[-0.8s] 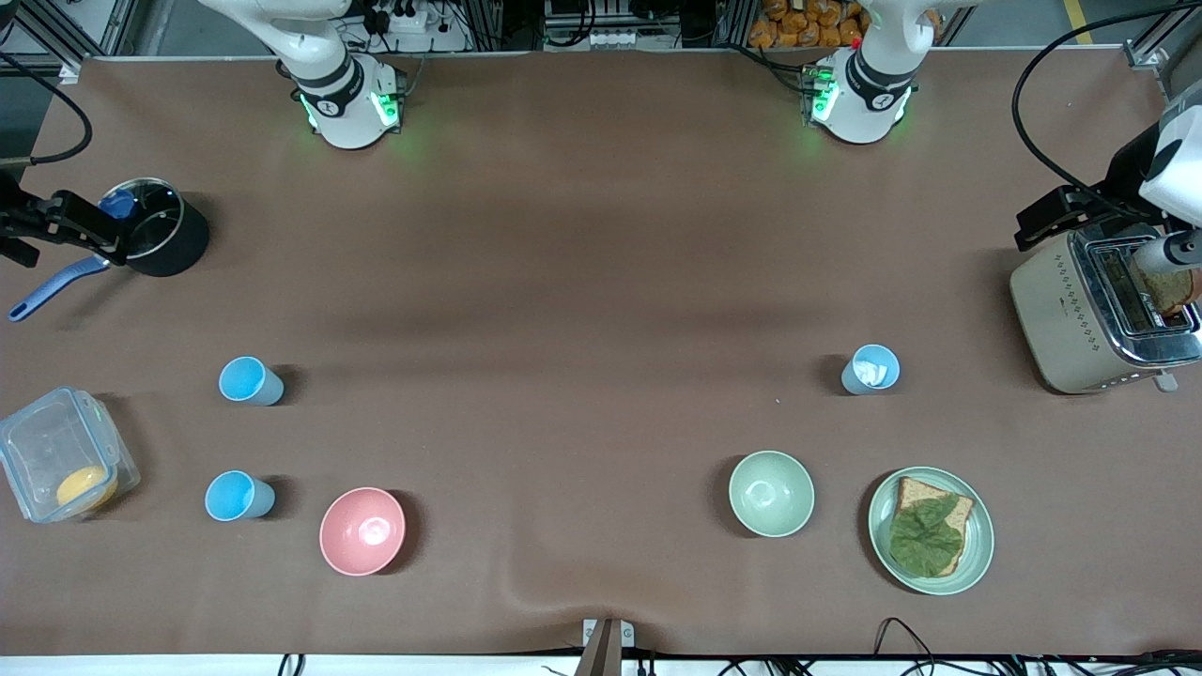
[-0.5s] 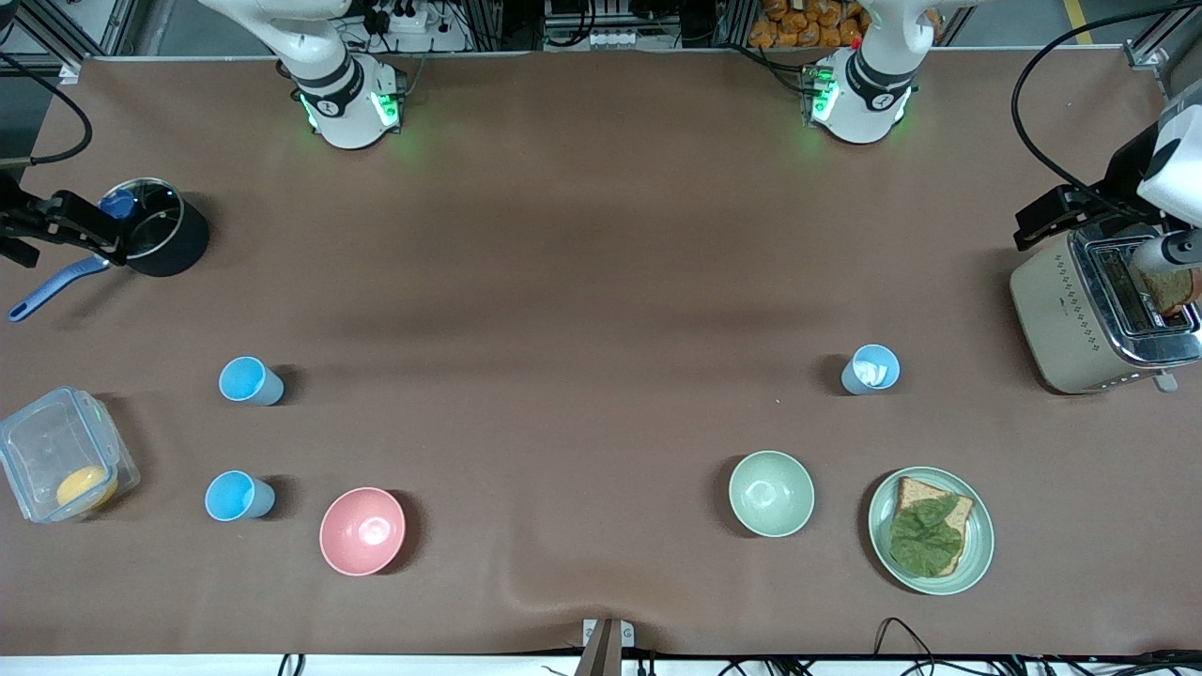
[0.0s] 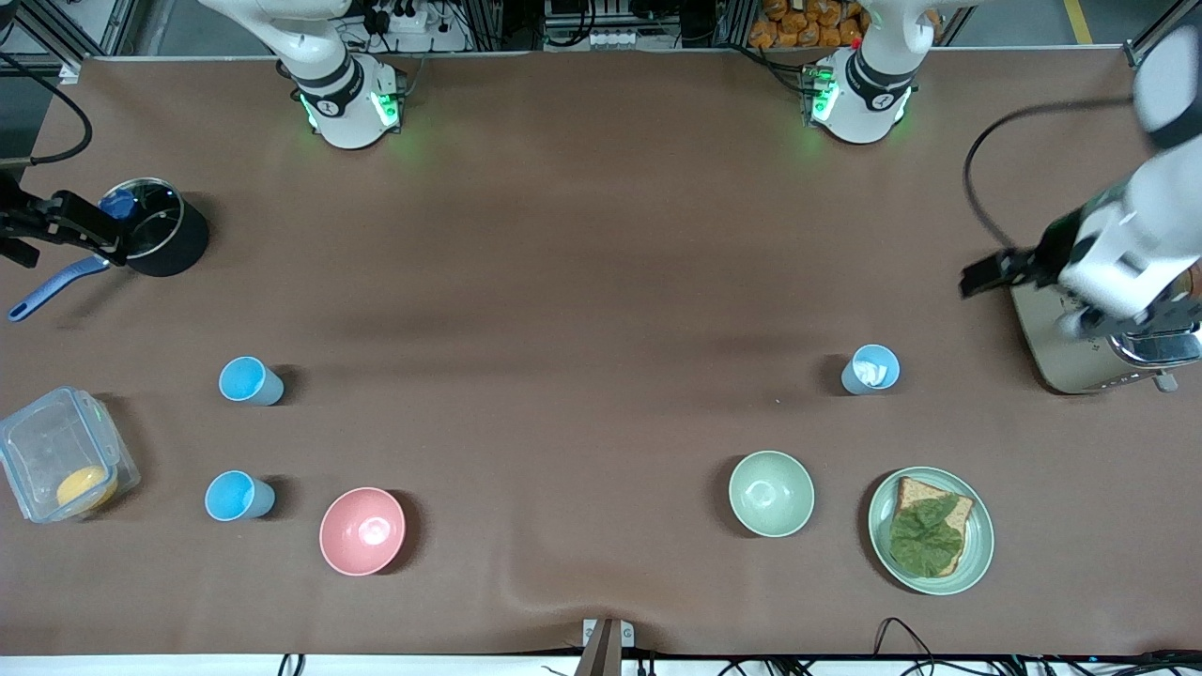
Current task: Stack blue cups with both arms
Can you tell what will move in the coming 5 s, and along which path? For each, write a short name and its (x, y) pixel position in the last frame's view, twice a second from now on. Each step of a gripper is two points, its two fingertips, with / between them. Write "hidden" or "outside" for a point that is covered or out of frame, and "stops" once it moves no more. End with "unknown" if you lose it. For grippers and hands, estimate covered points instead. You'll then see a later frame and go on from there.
blue cup: (250, 381) (250, 381) (250, 381) (251, 381) (251, 380) (250, 378) (266, 366) (326, 340) (425, 316) (494, 310) (551, 304)
pale blue cup with white inside: (870, 370) (870, 370) (870, 370) (870, 370) (819, 356) (708, 326) (623, 309) (586, 308) stops
robot's left gripper: (966, 290)/(1033, 281) (911, 347)/(967, 339) (885, 359)/(933, 352) (876, 368)/(905, 364) (877, 368)/(878, 368) (747, 335)/(748, 335) (617, 293)/(618, 292) (596, 303)/(604, 298) (602, 294)/(646, 266) (825, 298)/(892, 274) (963, 313)/(1037, 303)
robot's right gripper: (40, 261)/(123, 259) (50, 266)/(131, 264) (130, 339)/(191, 342) (187, 378)/(237, 382) (217, 377)/(258, 379) (242, 375)/(246, 376) (228, 367)/(230, 367) (310, 344)/(312, 344) (411, 310)/(414, 310) (491, 304)/(493, 305) (540, 298)/(542, 298)

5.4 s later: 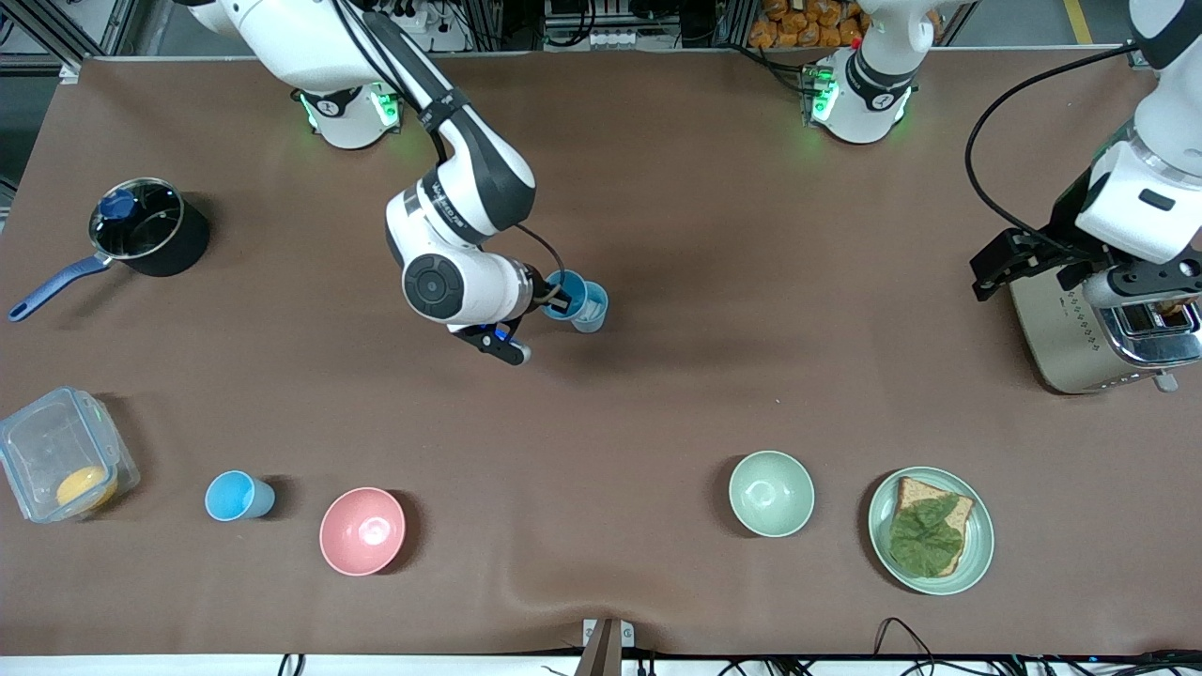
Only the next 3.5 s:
robot's left gripper: (981, 295)/(1058, 284) (982, 288)/(1059, 277) (981, 282)/(1059, 273) (1016, 266)/(1097, 255) (1016, 254)/(1098, 244) (1021, 241)/(1104, 230) (1015, 239)/(1097, 229) (1007, 236)/(1089, 228)
robot's right gripper: (552, 289)/(554, 290) (563, 286)/(565, 287) (566, 287)/(568, 288) (564, 286)/(571, 289) (534, 277)/(575, 297) (384, 308)/(436, 322) (224, 304)/(287, 307) (122, 269)/(194, 268)

